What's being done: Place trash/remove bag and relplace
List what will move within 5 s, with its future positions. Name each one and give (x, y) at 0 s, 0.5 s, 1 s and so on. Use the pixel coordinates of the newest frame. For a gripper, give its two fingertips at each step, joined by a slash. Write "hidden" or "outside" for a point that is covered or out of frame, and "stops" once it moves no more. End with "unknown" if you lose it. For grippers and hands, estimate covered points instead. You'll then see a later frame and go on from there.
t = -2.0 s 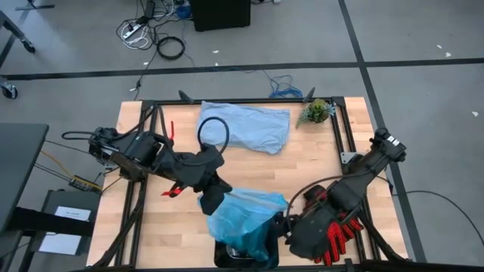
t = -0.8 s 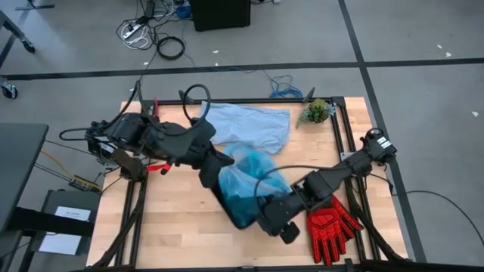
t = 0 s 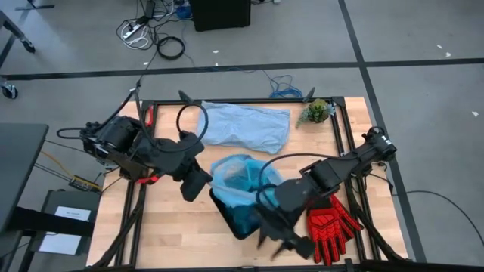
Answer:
robot's left gripper: (211, 180)/(211, 180) (202, 196)/(202, 196) (195, 199)/(195, 200) (206, 190)/(206, 190) (206, 181)/(206, 181) (210, 171)/(210, 171) (211, 188)/(211, 188) (199, 195)/(199, 195) (203, 191)/(203, 191) (204, 181)/(204, 181) (218, 172)/(222, 185)
robot's right gripper: (271, 262)/(260, 252) (248, 222)/(240, 210) (213, 187)/(209, 177) (206, 175)/(204, 172) (210, 173)/(210, 173) (216, 173)/(216, 173) (235, 174)/(233, 167) (287, 190)/(282, 184) (280, 187)/(277, 181) (289, 184)/(288, 178) (287, 192)/(286, 186)

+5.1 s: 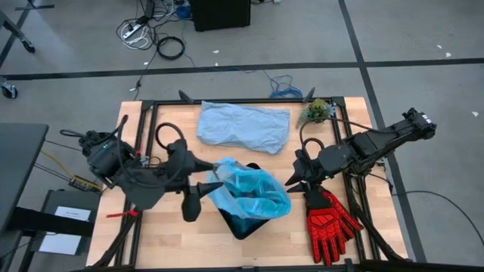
blue plastic trash bag: (248, 193) (251, 192) (250, 188) (249, 187) (249, 186) (247, 186) (247, 185) (247, 183) (244, 182) stops
robot's left gripper: (218, 168)/(223, 185) (224, 147)/(231, 168) (217, 154)/(224, 171) (246, 183)/(250, 203) (270, 207)/(270, 222) (282, 212)/(282, 226) (281, 211)/(281, 222) (285, 209)/(285, 225) (265, 196)/(269, 211) (255, 196)/(257, 204) (257, 201)/(258, 206)
robot's right gripper: (287, 192)/(286, 186) (295, 198)/(293, 192) (297, 199)/(294, 194) (291, 202)/(288, 198) (290, 203)/(288, 201) (284, 197)/(284, 197) (285, 187)/(285, 187) (295, 195)/(287, 188) (281, 199)/(278, 196) (285, 191)/(283, 189) (286, 198)/(283, 195)

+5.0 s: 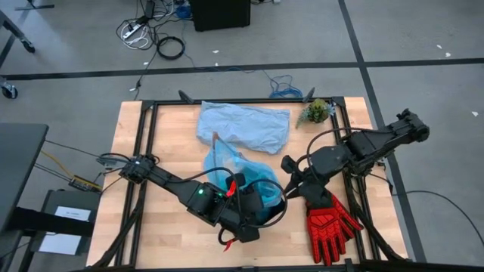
robot's left gripper: (257, 201)/(258, 206) (260, 202)/(261, 207) (261, 202)/(263, 208) (261, 202)/(263, 208) (260, 202)/(262, 207) (260, 203)/(262, 208) (260, 204)/(262, 209) (260, 205)/(261, 210) (267, 206)/(270, 215) (271, 201)/(274, 211) (270, 202)/(272, 213)
robot's right gripper: (286, 198)/(283, 195) (281, 196)/(279, 194) (280, 190)/(280, 190) (282, 176)/(282, 176) (284, 194)/(281, 191) (283, 193)/(279, 190) (278, 194)/(275, 192) (277, 187)/(277, 187) (271, 174)/(271, 174) (269, 154)/(269, 154) (273, 146)/(273, 146)

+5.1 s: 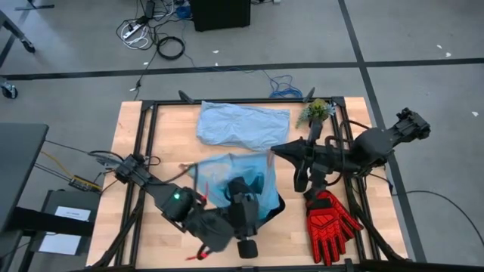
robot's left gripper: (270, 206)/(272, 216) (267, 212)/(269, 223) (258, 194)/(261, 215) (236, 171)/(241, 193) (225, 181)/(230, 200) (211, 157)/(219, 171) (194, 148)/(202, 156) (196, 145)/(205, 150) (193, 137)/(204, 144) (189, 152)/(202, 158) (187, 154)/(199, 159)
robot's right gripper: (273, 148)/(273, 148) (266, 157)/(266, 157) (267, 158)/(267, 158) (268, 151)/(268, 151) (273, 136)/(273, 136) (270, 142)/(270, 142) (270, 145)/(270, 145) (268, 149)/(268, 149) (268, 152)/(268, 152) stops

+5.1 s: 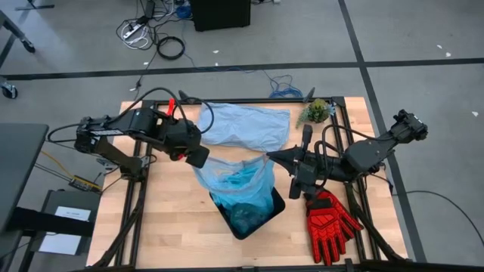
blue plastic trash bag: (239, 189) (240, 189) (242, 191) (242, 194) (243, 195) (243, 196) (243, 196) (244, 196) (245, 194) (244, 197) (243, 201)
robot's left gripper: (187, 154)/(198, 158) (203, 154)/(203, 154) (233, 148)/(233, 148) (243, 157)/(243, 157) (247, 156)/(247, 156) (252, 167)/(252, 167) (252, 171)/(252, 171) (251, 174)/(251, 175) (251, 178)/(252, 181) (244, 187)/(245, 189) (242, 194)/(242, 196)
robot's right gripper: (268, 153)/(268, 153) (265, 157)/(265, 157) (256, 161)/(256, 161) (253, 154)/(254, 153) (250, 160)/(251, 151) (245, 163)/(245, 155) (244, 160)/(245, 156) (246, 154)/(246, 154) (248, 158)/(248, 158) (247, 173)/(247, 168) (239, 185)/(237, 173)

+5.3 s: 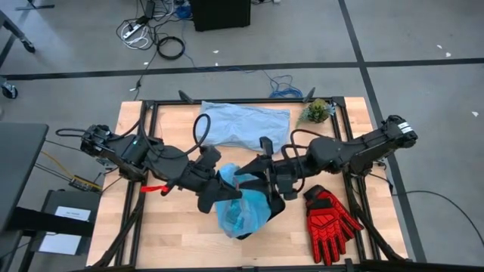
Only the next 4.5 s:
robot's left gripper: (241, 195)/(242, 196) (241, 193)/(242, 195) (237, 189)/(238, 191) (240, 188)/(241, 190) (237, 187)/(239, 192) (234, 193)/(236, 198) (231, 193)/(234, 198) (231, 180)/(235, 184) (231, 183)/(235, 188) (223, 181)/(228, 191)

